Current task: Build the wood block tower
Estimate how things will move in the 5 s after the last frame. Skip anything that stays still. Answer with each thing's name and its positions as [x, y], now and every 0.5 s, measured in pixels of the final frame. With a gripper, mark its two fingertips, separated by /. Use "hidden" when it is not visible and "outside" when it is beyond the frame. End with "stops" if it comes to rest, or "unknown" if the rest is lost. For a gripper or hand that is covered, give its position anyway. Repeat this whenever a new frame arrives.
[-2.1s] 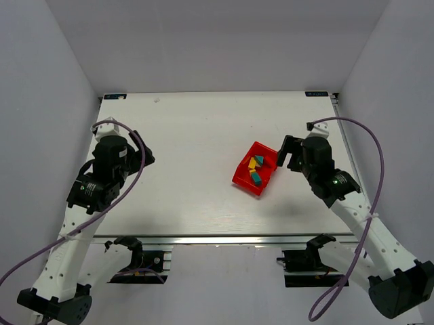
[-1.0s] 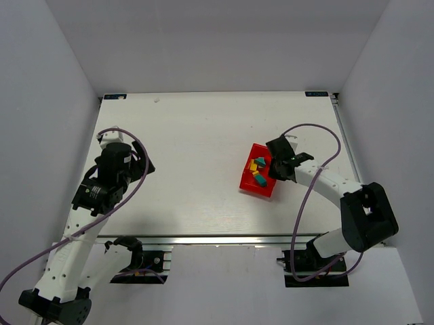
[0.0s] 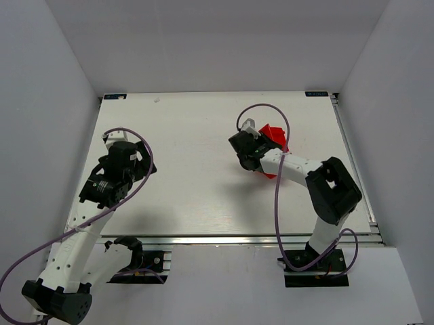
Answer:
red plastic bin: [271, 151] [265, 153] [262, 155] [260, 156] [258, 158] [256, 158] [260, 154] [264, 150] [284, 154] [297, 157] [300, 157]
teal triangular block: hidden hidden hidden [241, 177] hidden hidden hidden [222, 191] stops
red cylinder block: hidden hidden hidden hidden hidden hidden hidden [201, 179] [191, 180] [184, 180] [183, 180]
robot's left gripper: [126, 172]/[149, 163] [126, 173]/[149, 164] [125, 175]/[149, 166] [125, 175]/[149, 167] [130, 174]/[153, 167] [147, 183]/[168, 174] [162, 172]/[181, 164] [165, 173]/[184, 166] [177, 175]/[195, 171] stops
robot's right gripper: [279, 147]/[281, 146] [268, 149]/[269, 147] [259, 152]/[259, 150] [261, 152]/[261, 150] [257, 151]/[256, 149] [252, 154]/[252, 152] [252, 157]/[251, 155] [266, 142]/[267, 139] [306, 152]/[308, 151] [303, 155]/[324, 160] [304, 139]/[326, 144]

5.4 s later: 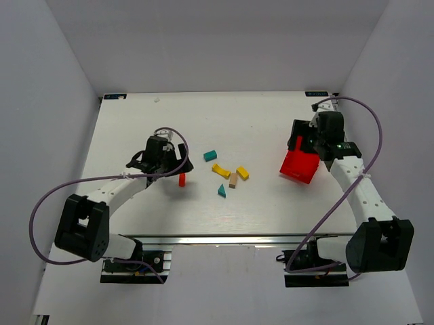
yellow rectangular block: [243, 173] [243, 173] [243, 173] [241, 172] [239, 170] [224, 172] [217, 170] [211, 168] hidden hidden hidden
red cylinder block: [182, 180] [186, 180] [190, 180] [193, 180] [190, 180] [187, 180] stops
robot's left gripper: [173, 170]/[192, 167] [165, 166]/[185, 161] [157, 170]/[178, 165] [157, 172]/[177, 166] [178, 167]/[195, 166] [202, 165]/[213, 166] [212, 173]/[218, 173] [206, 170]/[212, 169] [164, 170]/[171, 169] [165, 162]/[172, 163] [166, 164]/[173, 165]
robot's right gripper: [288, 143]/[310, 145] [249, 166]/[268, 162] [244, 180]/[258, 171] [243, 178]/[249, 173] [245, 168]/[249, 164] [223, 177]/[225, 171] [218, 178]/[220, 172] [218, 184]/[225, 163] [233, 178]/[247, 161] [235, 180]/[249, 165] [236, 181]/[250, 167]

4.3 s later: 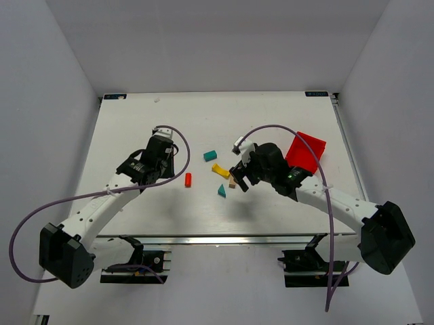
robot's left gripper: [162, 168]/[170, 168] [167, 166]/[174, 167] [164, 163]/[171, 163] [165, 167]/[171, 167] [161, 171]/[174, 171] [155, 171]/[175, 170] [155, 162]/[176, 159] [145, 159]/[167, 151] [139, 165]/[162, 158] [141, 166]/[163, 160] [142, 166]/[165, 160]
robot's right gripper: [235, 179]/[248, 164] [236, 181]/[250, 166] [235, 181]/[249, 167] [235, 183]/[248, 169] [235, 183]/[248, 169] [235, 183]/[248, 169] [228, 170]/[244, 160] [211, 151]/[231, 154] [193, 156]/[212, 161] [196, 153]/[213, 159] [204, 152]/[214, 156]

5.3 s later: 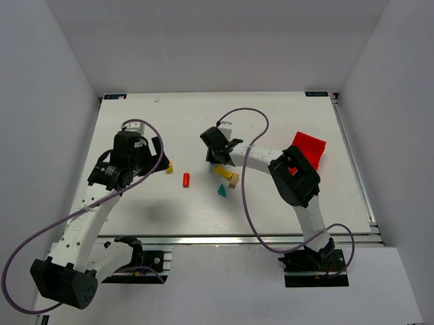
teal rectangular block: hidden [206, 165] [202, 173] [200, 170] [193, 168] [183, 164] [184, 163] [184, 163] [184, 164] stops
robot's left gripper: [145, 166]/[167, 161] [179, 161]/[195, 161] [188, 165]/[200, 166] [193, 168]/[200, 168] [189, 167]/[194, 167] [179, 164]/[185, 162] [181, 160]/[188, 160] [180, 163]/[186, 163] [180, 163]/[187, 162] [180, 165]/[187, 164] [180, 167]/[186, 166]
robot's right gripper: [211, 157]/[217, 158] [205, 168]/[208, 162] [201, 178]/[201, 171] [196, 174]/[197, 167] [196, 174]/[201, 153] [226, 171]/[241, 157] [235, 168]/[251, 155] [238, 170]/[255, 158] stops

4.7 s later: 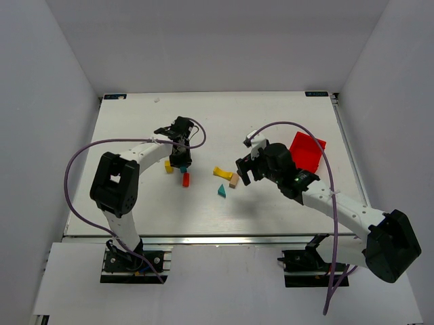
robot's left gripper: [180, 166]/[186, 166] [180, 166]/[186, 166] [180, 166]/[186, 165] [180, 165]/[186, 164] [178, 165]/[188, 164] [178, 165]/[188, 164] [179, 164]/[188, 163] [179, 164]/[188, 163] [180, 161]/[188, 160] [169, 150]/[190, 148] [145, 163]/[168, 156]
robot's right gripper: [238, 171]/[255, 159] [238, 171]/[254, 159] [238, 171]/[254, 159] [238, 171]/[254, 159] [238, 171]/[254, 159] [238, 171]/[255, 158] [238, 171]/[255, 158] [238, 171]/[255, 158] [238, 171]/[255, 158] [233, 178]/[246, 163] [226, 183]/[235, 168]

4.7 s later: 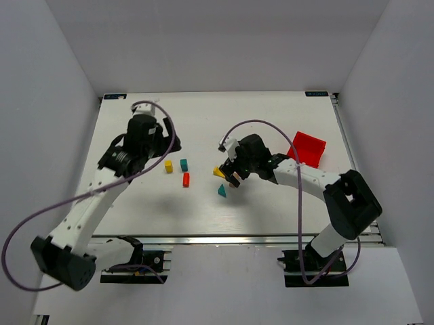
yellow arch block: [223, 173] [221, 173] [220, 173] [218, 173] [218, 173] [218, 173] [217, 172] [216, 165] [214, 149] [212, 152] [212, 153]
robot's left gripper: [155, 146]/[178, 141] [144, 171]/[167, 164] [145, 170]/[168, 164] [150, 169]/[173, 164] [156, 164]/[178, 160] [155, 163]/[177, 160] [154, 163]/[176, 160] [153, 163]/[176, 160] [179, 163]/[196, 165] [202, 154]/[209, 167] [203, 149]/[208, 160]
robot's right gripper: [227, 179]/[237, 163] [226, 187]/[234, 172] [224, 182]/[230, 173] [223, 174]/[230, 165] [226, 168]/[235, 160] [233, 184]/[242, 175] [222, 180]/[234, 166] [221, 176]/[224, 172] [216, 152]/[220, 149] [216, 164]/[217, 160] [215, 163]/[215, 159]

